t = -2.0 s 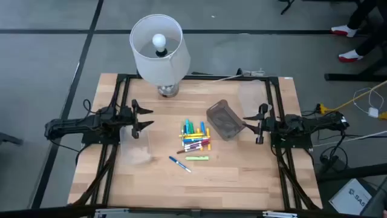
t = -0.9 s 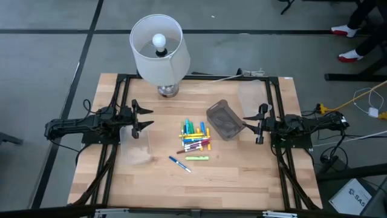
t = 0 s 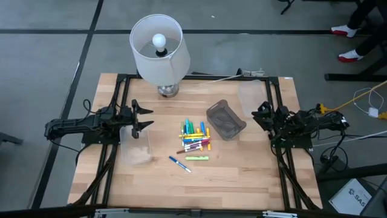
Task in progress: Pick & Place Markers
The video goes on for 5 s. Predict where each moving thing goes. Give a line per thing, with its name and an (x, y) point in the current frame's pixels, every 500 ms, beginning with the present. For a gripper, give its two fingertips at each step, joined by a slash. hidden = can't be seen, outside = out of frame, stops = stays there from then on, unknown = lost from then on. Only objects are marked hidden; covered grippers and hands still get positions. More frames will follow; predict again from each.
robot's right gripper: (252, 117)/(251, 113) (239, 123)/(238, 118) (214, 148)/(212, 142) (203, 155)/(201, 150) (199, 155)/(198, 150) (197, 159)/(196, 154) (194, 163)/(194, 157) stops

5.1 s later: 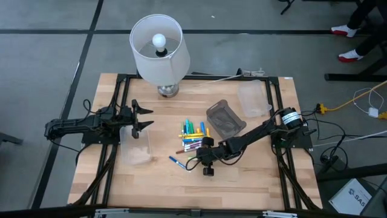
light green highlighter: (200, 158) (196, 154) (194, 145) (195, 126) (209, 113) (222, 100) (230, 93) hidden hidden hidden hidden
robot's right gripper: (196, 161)/(196, 158) (193, 154)/(193, 151) (189, 146)/(190, 143) (191, 123)/(193, 120) (200, 108)/(202, 106) (218, 94)/(220, 93) (237, 91)/(240, 90) (247, 89)/(249, 89) (251, 94)/(253, 93) (254, 99)/(256, 98) (257, 99)/(260, 98)

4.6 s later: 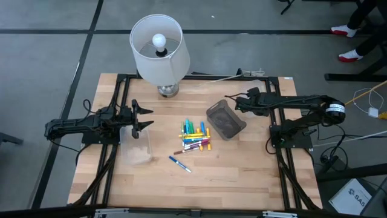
robot's right gripper: (255, 99)/(258, 98) (257, 98)/(260, 98) (258, 98)/(262, 97) (254, 94)/(258, 93) (245, 91)/(249, 90) (228, 96)/(232, 94) (213, 105)/(216, 102) (197, 124)/(199, 120) (188, 146)/(188, 141) (186, 162)/(185, 157) (181, 166)/(181, 162)

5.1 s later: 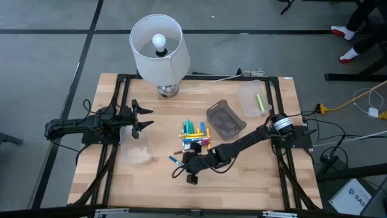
robot's right gripper: (180, 167)/(181, 162) (180, 168)/(180, 163) (179, 166)/(180, 162) (182, 165)/(182, 163) (182, 163)/(183, 162) (179, 160)/(179, 160) (183, 157)/(183, 155) (178, 161)/(179, 154) (176, 166)/(177, 159) (178, 163)/(179, 157) (179, 161)/(180, 156)

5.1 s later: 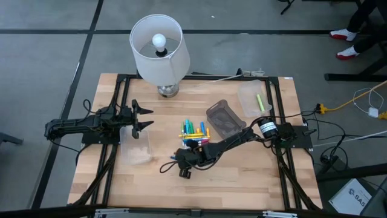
blue and white marker: (183, 160) hidden hidden hidden hidden hidden hidden (209, 128) hidden hidden hidden
robot's right gripper: (180, 160)/(181, 157) (181, 162)/(182, 161) (181, 153)/(181, 152) (182, 150)/(182, 148) (192, 141)/(192, 139) (197, 132)/(198, 131) (197, 129)/(197, 127) (208, 126)/(209, 125) (229, 116)/(230, 115) (235, 109)/(236, 108) (232, 106)/(233, 105)

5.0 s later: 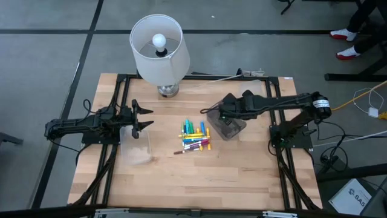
robot's right gripper: (232, 106)/(233, 105) (229, 104)/(230, 103) (225, 111)/(226, 110) (225, 119)/(226, 118) (223, 118)/(225, 117) (223, 118)/(225, 117) (222, 119)/(225, 116) (219, 116)/(221, 113) (213, 116)/(216, 114) (202, 119)/(204, 116) (195, 127)/(196, 123)

